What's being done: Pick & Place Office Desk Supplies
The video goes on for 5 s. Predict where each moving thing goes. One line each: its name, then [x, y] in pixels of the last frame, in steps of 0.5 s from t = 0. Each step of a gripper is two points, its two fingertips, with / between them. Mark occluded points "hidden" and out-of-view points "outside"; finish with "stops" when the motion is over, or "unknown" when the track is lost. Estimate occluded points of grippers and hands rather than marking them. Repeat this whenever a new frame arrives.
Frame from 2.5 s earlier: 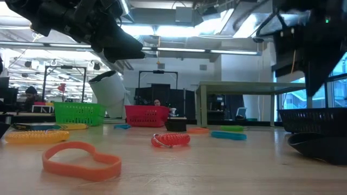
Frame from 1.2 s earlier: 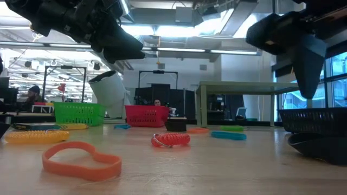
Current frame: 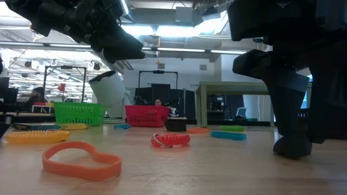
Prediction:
black wristband: [293, 146] [295, 148] [292, 146] [288, 117] [290, 85] [300, 78] [315, 89] [323, 94] [331, 106] hidden hidden
robot's right gripper: [314, 139]/[285, 133] [325, 163]/[286, 152] [296, 156]/[294, 155] [299, 130]/[299, 130] [280, 75]/[280, 75] [299, 83]/[299, 83] [306, 90]/[306, 90] [324, 101]/[324, 101] [328, 109]/[328, 109] [328, 109]/[328, 109] [327, 109]/[333, 109]

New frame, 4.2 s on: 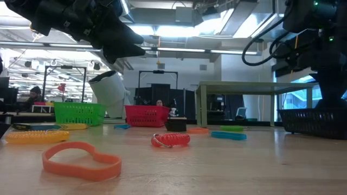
robot's right gripper: [329, 109]/[329, 109] [326, 109]/[328, 109] [324, 108]/[330, 109] [302, 54]/[300, 66] outside/[329, 80] outside outside outside outside outside outside

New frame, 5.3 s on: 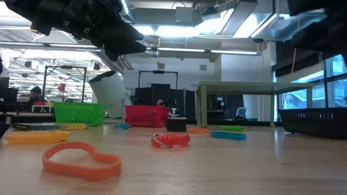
red-orange rubber wristband: hidden [309, 48] [310, 49] [311, 49] [330, 95] [329, 101] [330, 102] [327, 105] hidden hidden hidden
robot's left gripper: [146, 49]/[144, 38] [146, 49]/[144, 38] [146, 49]/[144, 38] [146, 49]/[144, 38] [146, 49]/[144, 38] [147, 49]/[144, 39] [147, 49]/[144, 39] [147, 49]/[144, 39] [147, 49]/[144, 39] [151, 47]/[151, 38] [153, 53]/[155, 45]
robot's right gripper: outside [319, 48]/[319, 48] [309, 28]/[309, 28] [315, 43]/[315, 43] [336, 90]/[336, 90] [333, 92]/[333, 92] [330, 91]/[331, 92] [324, 90]/[330, 94] [301, 83]/[305, 88] [268, 74]/[270, 79] [236, 83]/[236, 84]

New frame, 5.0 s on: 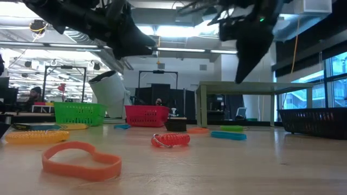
green rubber wristband: [232, 128] [232, 128] [232, 128] [232, 128] [232, 128] [232, 128] [232, 128] [233, 129] [229, 126] [209, 84] [185, 24]
robot's left gripper: [153, 53]/[155, 45] [151, 60]/[153, 54] [150, 61]/[153, 55] [150, 61]/[153, 55] [150, 61]/[153, 55] [151, 60]/[153, 54] [151, 60]/[153, 54] [151, 60]/[153, 54] [151, 60]/[153, 54] [155, 46]/[154, 40] [153, 22]/[144, 17]
robot's right gripper: [236, 83]/[236, 84] [232, 113]/[231, 110] [231, 113]/[230, 110] [226, 106]/[227, 106] [220, 114]/[229, 114] [222, 117]/[232, 116] [224, 131]/[234, 129] [227, 133]/[230, 133] [225, 131]/[225, 131] [207, 83]/[207, 83] outside

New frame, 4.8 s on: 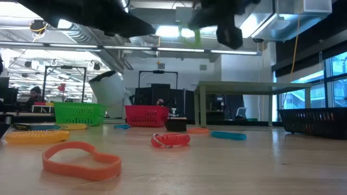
green rubber wristband: [190, 36] [177, 6] hidden hidden hidden hidden hidden hidden [88, 75] hidden hidden
robot's left gripper: [156, 31]/[152, 28] [154, 8]/outside outside outside outside outside outside [116, 36]/[116, 36] [91, 76]/[91, 76] [85, 97]/[85, 97] [80, 109]/[81, 109]
robot's right gripper: [189, 25]/[189, 26] outside outside outside outside outside outside/[170, 1] [179, 21]/[186, 36] [181, 16]/[187, 33] stops

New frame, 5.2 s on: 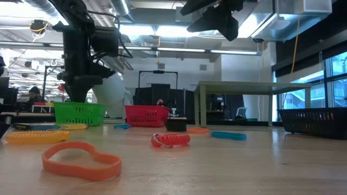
yellow coil keychain: [37, 137] [37, 137] [37, 137] [37, 137] [37, 137] [39, 133] [31, 133] [21, 135] stops
robot's left gripper: [79, 110]/[80, 111] [80, 104]/[84, 107] [94, 87]/[94, 84] [84, 68]/[66, 60] [62, 103]/[31, 101] [69, 129]/[32, 139] [58, 141]/[21, 149] [58, 129]/[19, 137] [50, 128]/[8, 136] [42, 138]/outside [25, 144]/[16, 146]
robot's right gripper: [182, 13]/[188, 30] [182, 13]/[188, 30] [183, 12]/[188, 29] [185, 8]/[189, 26] [184, 7]/[189, 25] [185, 3]/[189, 23] outside/[191, 16] outside/[191, 14] outside/[191, 13] outside/[191, 10] outside/[191, 9]

